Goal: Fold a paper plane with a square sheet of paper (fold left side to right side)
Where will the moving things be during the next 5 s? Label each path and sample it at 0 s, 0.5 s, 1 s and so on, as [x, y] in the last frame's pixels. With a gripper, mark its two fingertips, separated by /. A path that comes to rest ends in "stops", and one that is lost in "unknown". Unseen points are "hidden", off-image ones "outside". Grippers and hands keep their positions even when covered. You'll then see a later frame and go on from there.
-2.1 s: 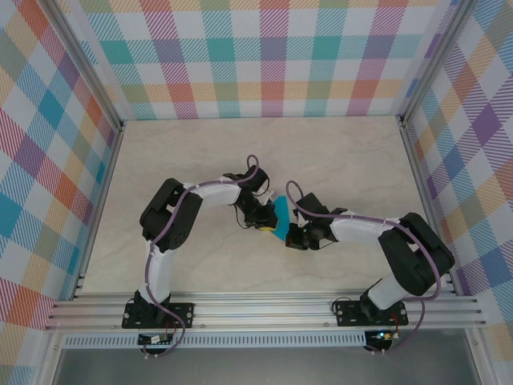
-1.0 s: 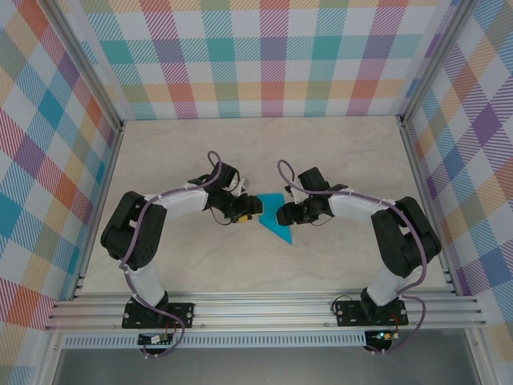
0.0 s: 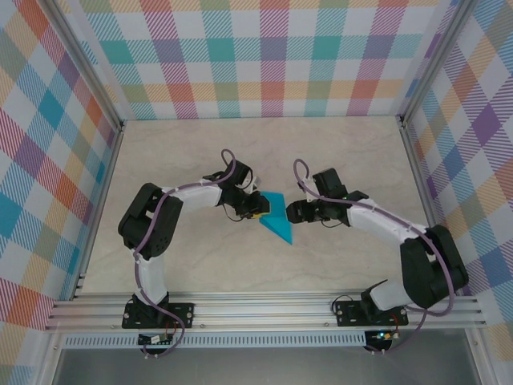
robot's left gripper: [266, 215]/[270, 213] [263, 216]/[268, 214] [264, 214]/[268, 212] [265, 210]/[270, 208] [267, 206]/[272, 204] [258, 198]/[270, 192] [247, 201]/[257, 195] [264, 220]/[272, 216] [270, 217]/[278, 214] stops
robot's right gripper: [288, 215]/[302, 212] [279, 239]/[293, 233] [274, 234]/[286, 228] [276, 231]/[287, 225] [279, 228]/[285, 224] [280, 230]/[284, 228] [279, 230]/[283, 228] [279, 229]/[282, 228] [279, 229]/[282, 228] [278, 232]/[285, 230] [288, 217]/[294, 218]

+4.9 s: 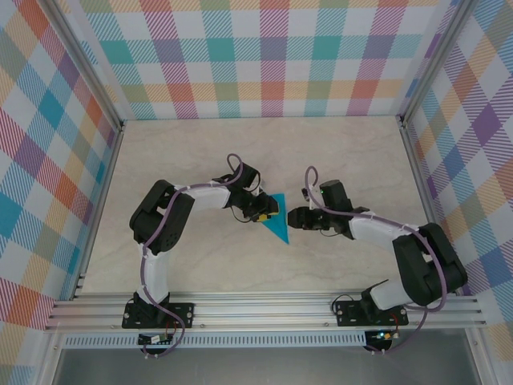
robot's left gripper: [271, 218]/[278, 214] [271, 218]/[278, 214] [271, 218]/[278, 214] [271, 218]/[278, 214] [271, 218]/[278, 214] [271, 218]/[278, 214] [271, 218]/[279, 214] [271, 217]/[279, 214] [272, 218]/[279, 214] [271, 217]/[278, 214] [279, 206]/[284, 203]
robot's right gripper: [286, 220]/[293, 220] [283, 210]/[287, 212] [281, 213]/[283, 214] [284, 215]/[284, 216] stops

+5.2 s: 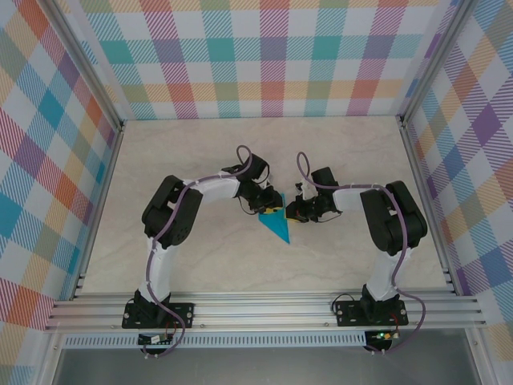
robot's right gripper: [284, 218]/[285, 218] [283, 216]/[288, 217] [279, 227]/[284, 228] [277, 233]/[283, 234] [277, 236]/[283, 237] [279, 238]/[284, 239] [282, 242]/[288, 243] [280, 236]/[285, 237] [279, 240]/[284, 241] [283, 245]/[287, 246] [285, 238]/[288, 239]

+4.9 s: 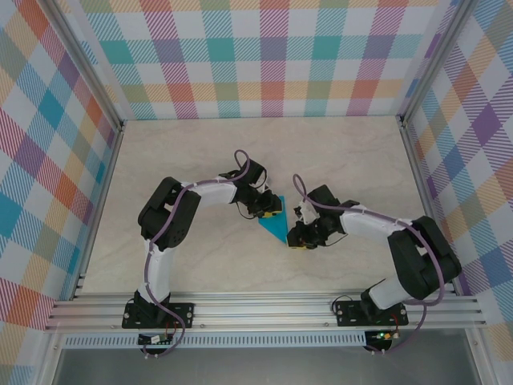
robot's left gripper: [275, 214]/[280, 212] [275, 214]/[280, 212] [275, 211]/[281, 208] [271, 196]/[277, 192] [253, 186]/[260, 182] [274, 205]/[280, 203] stops
robot's right gripper: [287, 246]/[291, 247] [280, 238]/[282, 239] [281, 240]/[282, 240] [281, 240]/[282, 240] [282, 240]/[283, 241] [283, 241]/[284, 241] [285, 242]/[286, 242] [284, 230]/[285, 230] [274, 216]/[274, 216] [275, 219]/[276, 219] [279, 224]/[279, 224]

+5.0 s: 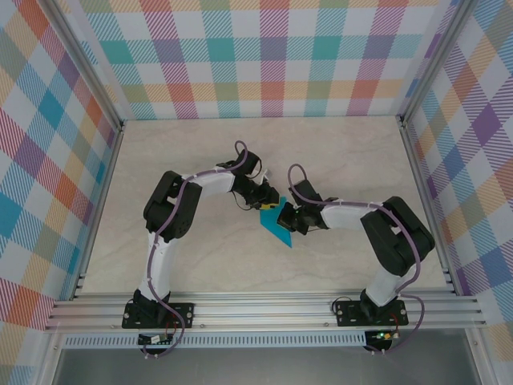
folded blue paper: [275, 219] [275, 219] [275, 219] [275, 219] [275, 219] [275, 218] [276, 218] [273, 204] [269, 186] [269, 174] [272, 176]
robot's left gripper: [273, 206]/[278, 204] [273, 207]/[278, 205] [273, 207]/[278, 205] [273, 206]/[278, 204] [267, 199]/[277, 196] [262, 208]/[272, 205] [274, 211]/[281, 208] [279, 204]/[279, 204] [268, 172]/[268, 172] [269, 169]/[269, 169] [271, 168]/[271, 168]
robot's right gripper: [279, 224]/[279, 224] [285, 232]/[285, 232] [275, 225]/[275, 225] [285, 238]/[286, 238] [293, 237]/[300, 239] [291, 228]/[317, 230] [289, 231]/[314, 233] [286, 228]/[309, 228] [291, 204]/[303, 202] [284, 203]/[287, 198] [280, 195]/[282, 192]

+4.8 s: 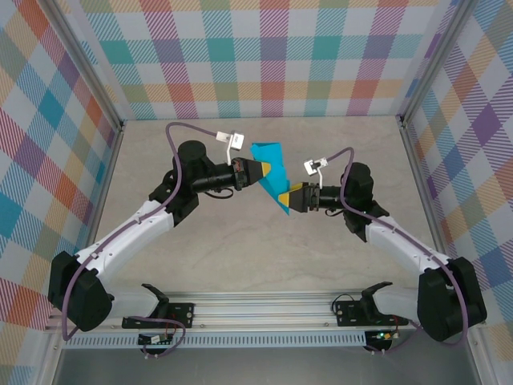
folded blue paper: [271, 173] [273, 180] [283, 192] [292, 204] [291, 208] [288, 209] [288, 209] [288, 209] [286, 217] stops
robot's left gripper: [271, 168]/[271, 168] [271, 172]/[274, 173] [240, 171]/[255, 174] [196, 173]/[215, 171] [187, 174]/[208, 171] [206, 182]/[227, 179] [262, 200]/[276, 197] [282, 201]/[287, 199] [282, 211]/[282, 211] stops
robot's right gripper: [279, 197]/[281, 193] [283, 197]/[284, 195] [294, 201]/[294, 201] [303, 214]/[303, 214] [285, 220]/[288, 217] [272, 234]/[293, 219] [304, 216]/[330, 217] [305, 214]/[326, 220] [299, 212]/[313, 217] [295, 210]/[300, 214] [296, 211]/[297, 212]

